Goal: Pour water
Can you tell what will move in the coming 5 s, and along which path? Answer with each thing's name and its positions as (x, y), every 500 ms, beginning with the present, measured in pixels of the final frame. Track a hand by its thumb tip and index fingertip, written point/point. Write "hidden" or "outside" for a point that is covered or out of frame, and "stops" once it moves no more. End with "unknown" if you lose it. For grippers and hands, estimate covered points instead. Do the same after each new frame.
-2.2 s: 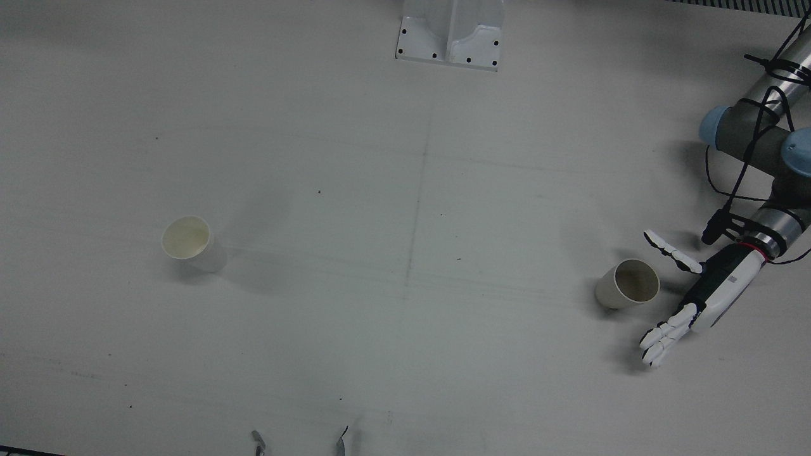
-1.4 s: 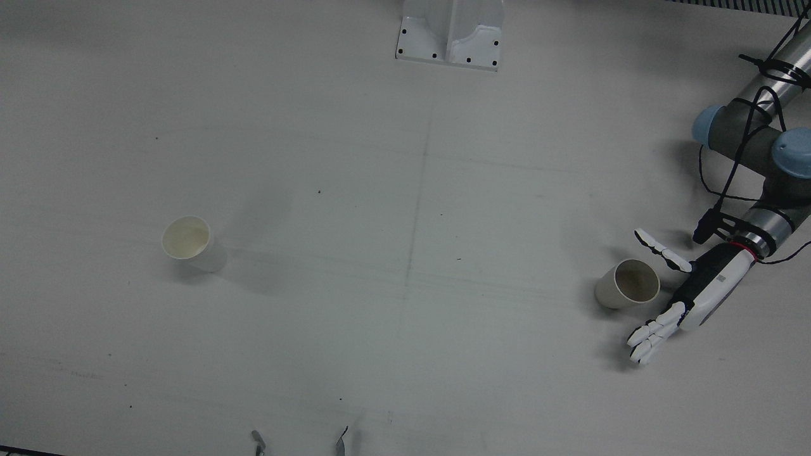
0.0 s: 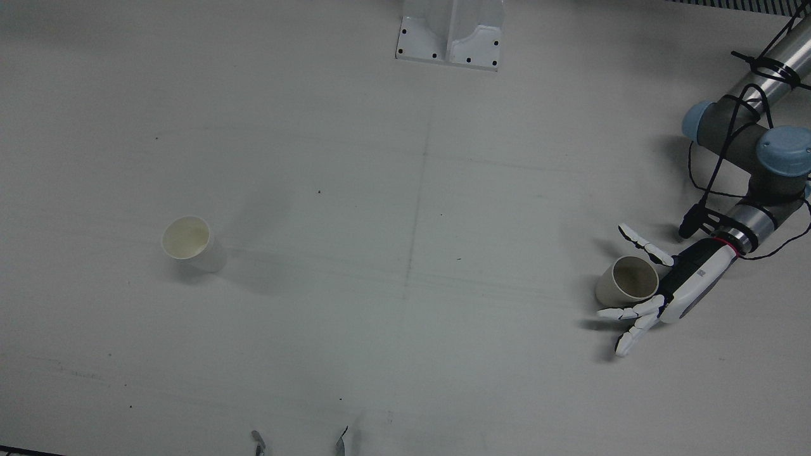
white paper cup: (627, 281) (628, 277) (640, 270) (652, 263) (658, 254) (662, 246) (665, 237) stops
left robot hand: outside outside outside outside outside outside (33, 198)/(0, 274) (88, 194)/(0, 283) (87, 197)/(2, 269) (121, 200)/(33, 275) (156, 204)/(64, 282)
right robot hand: (620, 225)/(598, 313) (613, 233)/(602, 293) (623, 234)/(615, 283) (633, 234)/(627, 273) (639, 228)/(634, 264) (643, 219)/(637, 256) (646, 209)/(640, 248) stops

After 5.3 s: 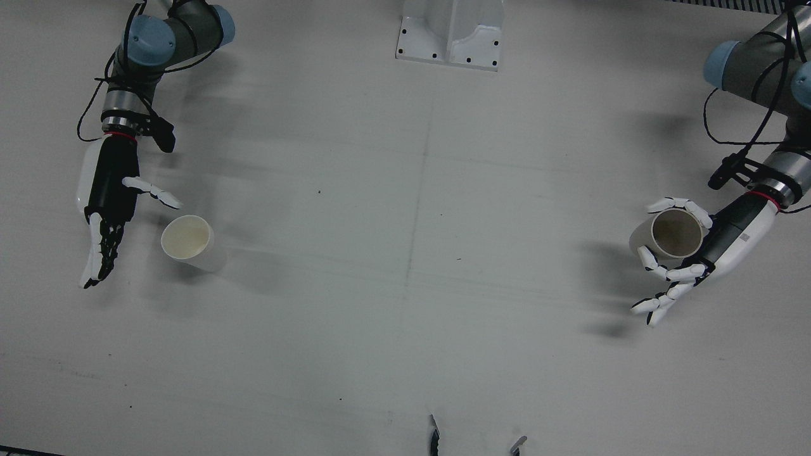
white paper cup: (667, 237) (667, 238) (667, 239) (668, 239) (669, 239) (670, 239) (670, 239) (670, 238) (669, 237) (667, 236) (651, 229)
white paper cup: (194, 244) (194, 244) (194, 244) (194, 244) (194, 244) (194, 244) (195, 243) (196, 240) (193, 237) (186, 236) (171, 233)
left robot hand: (179, 206)/(85, 286) (194, 209)/(103, 289) (210, 212)/(121, 292) (224, 214)/(138, 295) (222, 217)/(134, 297) (220, 219)/(131, 299) (222, 221)/(149, 289) (227, 221)/(184, 270) (226, 223)/(197, 261) (218, 226)/(190, 260) (202, 227)/(173, 259)
right robot hand: (648, 209)/(641, 248) (648, 210)/(642, 249) (648, 212)/(642, 250) (649, 213)/(643, 251) (650, 213)/(644, 251) (651, 213)/(645, 251) (651, 212)/(645, 250) (651, 212)/(645, 250) (650, 210)/(644, 248) (648, 208)/(642, 246) (633, 201)/(625, 239)

